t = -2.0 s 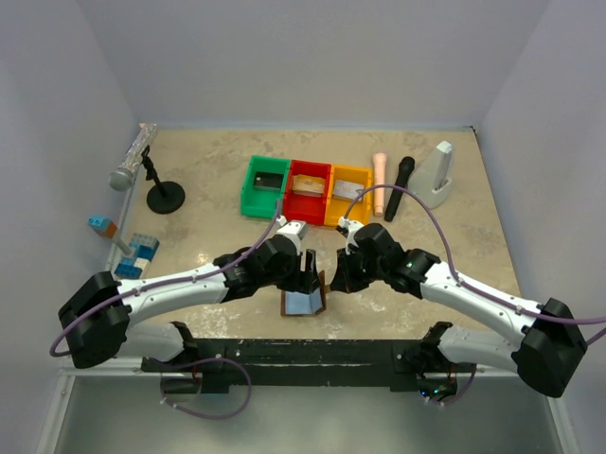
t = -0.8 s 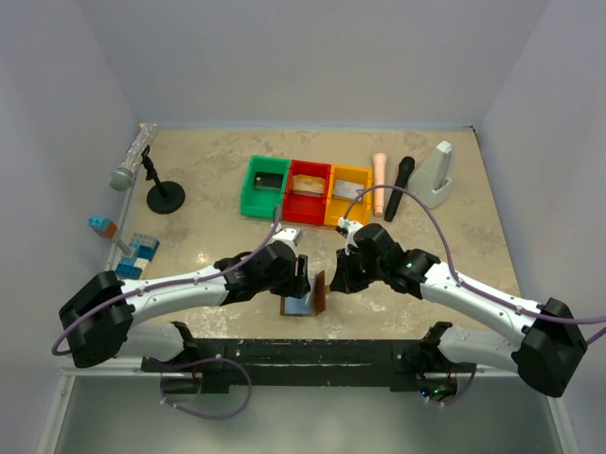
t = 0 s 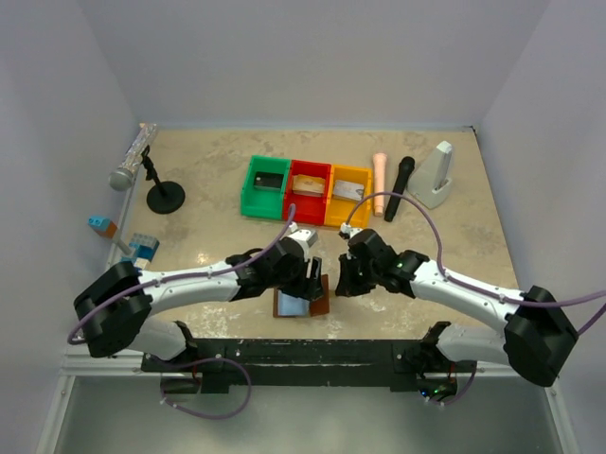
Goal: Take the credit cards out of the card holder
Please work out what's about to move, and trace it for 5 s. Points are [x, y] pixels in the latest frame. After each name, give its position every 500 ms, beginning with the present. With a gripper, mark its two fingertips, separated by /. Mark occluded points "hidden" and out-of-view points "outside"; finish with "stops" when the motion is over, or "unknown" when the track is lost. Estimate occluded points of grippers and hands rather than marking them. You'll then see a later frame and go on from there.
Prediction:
brown card holder: [301, 297] [304, 298] [306, 299] [307, 299] [311, 300] [315, 301] [311, 304] [308, 305] [306, 305] stops
robot's left gripper: [304, 287]/[323, 293] [286, 280]/[310, 286] [276, 290]/[302, 294] [278, 293]/[303, 297] [288, 296]/[310, 301] [295, 298]/[315, 305] [317, 292]/[334, 301] [316, 289]/[334, 298] [293, 286]/[315, 294] [289, 283]/[313, 292] [300, 283]/[323, 294]
robot's right gripper: [338, 292]/[339, 292] [344, 300]/[344, 300] [344, 301]/[344, 301] [343, 301]/[344, 301] [344, 303]/[344, 303] [344, 304]/[345, 304] [343, 303]/[343, 303] [342, 302]/[342, 302] stops

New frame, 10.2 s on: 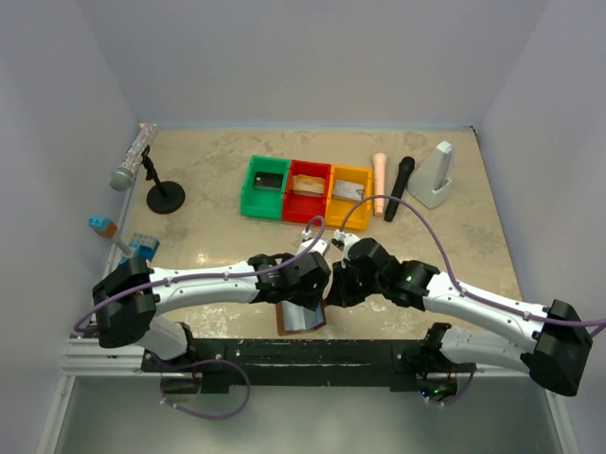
robot's left gripper: [293, 289]/[316, 300] [295, 286]/[319, 297] [290, 286]/[314, 295] [291, 288]/[313, 298] [293, 291]/[316, 301] [293, 291]/[315, 301] [288, 281]/[312, 291] [279, 293]/[302, 301] [285, 292]/[307, 299] [274, 299]/[297, 305] [271, 304]/[294, 311]
robot's right gripper: [328, 300]/[328, 300] [327, 300]/[328, 300] [327, 300]/[328, 300] [327, 300]/[328, 300] [327, 300]/[327, 300] [327, 300]/[327, 300] [328, 299]/[328, 299] [331, 305]/[331, 305] [336, 314]/[336, 314] stops

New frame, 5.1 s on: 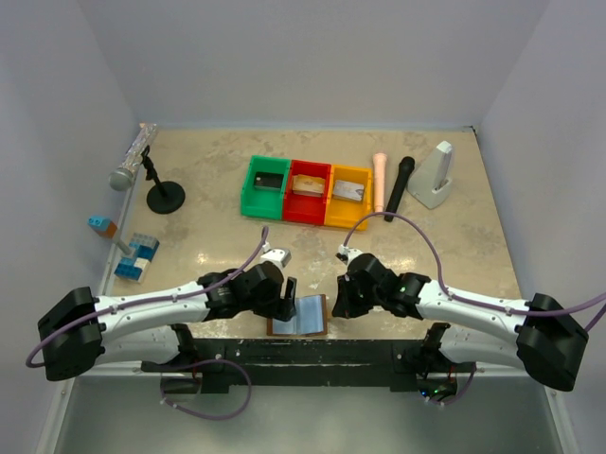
robot's left gripper: [272, 305]/[295, 312] [280, 305]/[302, 312] [285, 305]/[306, 314] [288, 301]/[309, 310] [289, 300]/[310, 310] [277, 296]/[297, 304] [296, 297]/[310, 304] [286, 307]/[295, 311] [281, 309]/[288, 311] stops
robot's right gripper: [334, 313]/[335, 313] [335, 314]/[335, 314] [335, 314]/[335, 313] [335, 314]/[337, 313] [335, 309]/[343, 307] [321, 312]/[322, 311] [313, 316]/[316, 315] [307, 313]/[313, 312] [303, 313]/[309, 312] [298, 315]/[304, 314] [298, 315]/[305, 314]

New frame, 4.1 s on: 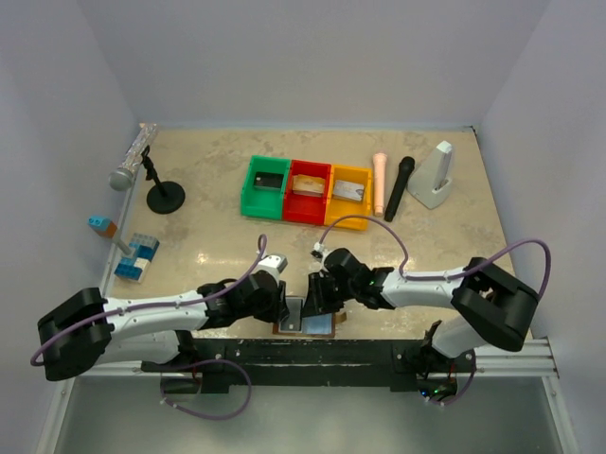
brown card holder: [305, 316] [306, 316] [308, 316] [309, 315] [311, 315] [313, 317] [314, 317] [315, 313] stops
robot's left gripper: [281, 309]/[288, 311] [279, 305]/[287, 307] [278, 308]/[285, 310] [281, 308]/[286, 309] [282, 309]/[285, 309] [286, 307]/[286, 307] [288, 307]/[288, 307] [286, 308]/[286, 308] [274, 304]/[274, 304] [287, 301]/[287, 301] [294, 307]/[294, 307]
robot's right gripper: [302, 315]/[307, 314] [298, 315]/[304, 314] [298, 315]/[305, 314] [300, 314]/[308, 313] [300, 313]/[308, 312] [302, 313]/[309, 313] [303, 313]/[311, 313] [303, 296]/[311, 297] [306, 298]/[314, 298] [307, 298]/[316, 298] [305, 305]/[313, 305]

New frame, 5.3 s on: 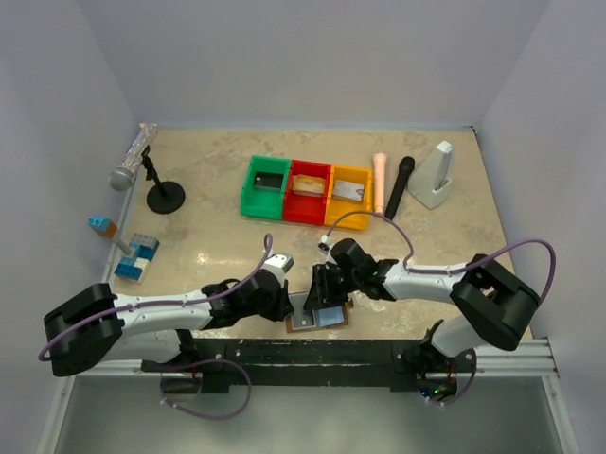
robot's left gripper: [293, 309]/[293, 309] [290, 310]/[290, 310] [289, 310]/[289, 310] [287, 310]/[287, 310] [287, 310]/[287, 310] [280, 310]/[283, 311] [283, 310]/[283, 310] stops

